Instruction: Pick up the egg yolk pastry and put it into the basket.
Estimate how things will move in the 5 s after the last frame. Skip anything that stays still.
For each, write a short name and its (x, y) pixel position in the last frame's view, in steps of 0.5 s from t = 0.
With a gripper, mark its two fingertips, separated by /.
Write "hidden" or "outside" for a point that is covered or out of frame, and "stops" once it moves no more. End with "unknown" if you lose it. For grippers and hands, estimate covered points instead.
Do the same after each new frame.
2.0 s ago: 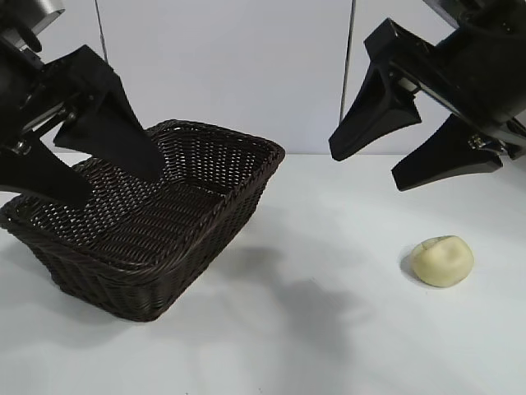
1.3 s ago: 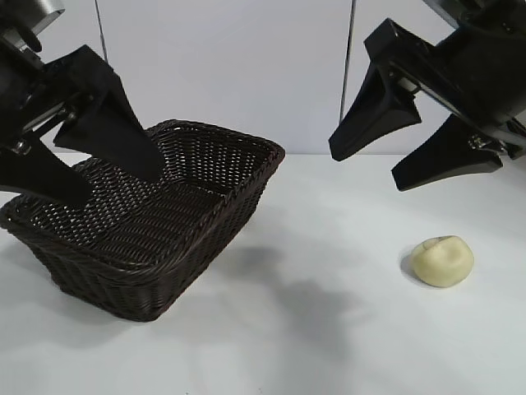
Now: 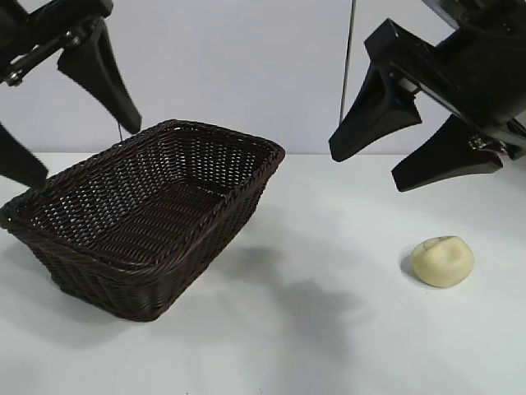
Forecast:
dark wicker basket: (146, 216) (146, 216) (146, 216) (146, 216) (149, 216) (164, 215) (178, 213) (195, 173) (195, 181) (201, 199) (210, 201)
left gripper: (136, 132)/(41, 185) (72, 146)/(0, 189) (73, 171)/(0, 219) (82, 173)/(3, 228) (105, 230)/(27, 293) (97, 235)/(50, 276) (88, 239)/(73, 260) (89, 176)/(76, 193) (79, 180)/(59, 189) (81, 192)/(59, 197) (92, 195)/(69, 199)

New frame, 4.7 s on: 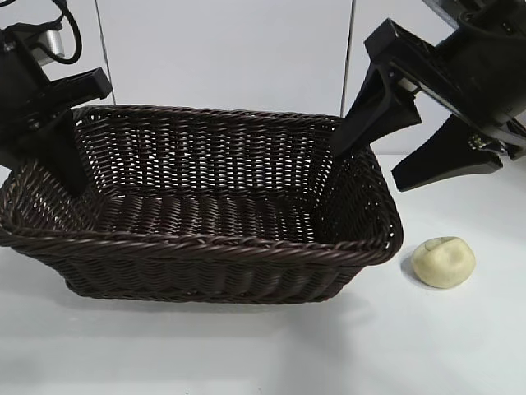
dark wicker basket: (201, 204) (215, 199) (220, 211) (215, 241) (215, 243) (214, 245) stops
left gripper: (80, 195)/(58, 199) (99, 195)/(76, 199) (108, 206)/(86, 209) (108, 229)/(87, 230) (103, 213)/(68, 214) (92, 184)/(34, 186) (81, 156)/(0, 159) outside outside outside outside

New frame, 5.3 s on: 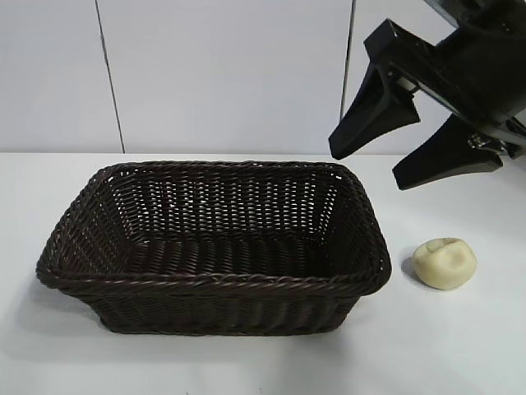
pale yellow egg yolk pastry: (443, 262) (443, 262) (443, 262) (443, 262) (443, 262) (443, 262) (451, 258) (472, 125) (320, 128) (224, 178) (225, 232)
right gripper: (333, 154)/(397, 183) (333, 153)/(398, 182) (349, 139)/(417, 167) (478, 125)/(522, 150) (459, 182)/(524, 206) (435, 241)/(498, 266) (461, 248)/(481, 247) (480, 111)/(502, 110) (328, 113)/(350, 110) (228, 165)/(249, 162) (224, 219)/(245, 218)

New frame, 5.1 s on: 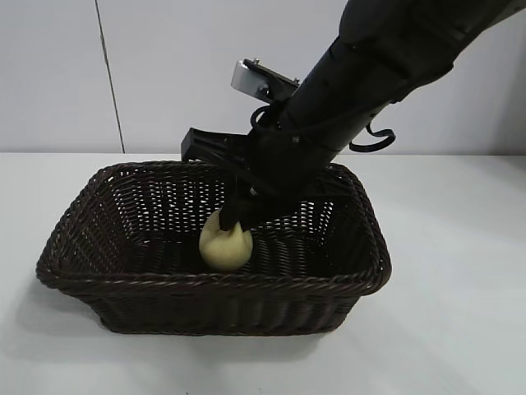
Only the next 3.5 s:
pale yellow egg yolk pastry: (225, 241) (235, 256) stops
right gripper: (224, 227)/(245, 227) (196, 195)/(260, 209) (186, 144)/(262, 163) (342, 158)/(417, 156) (467, 152)/(524, 150) (510, 158)/(524, 156) outside outside

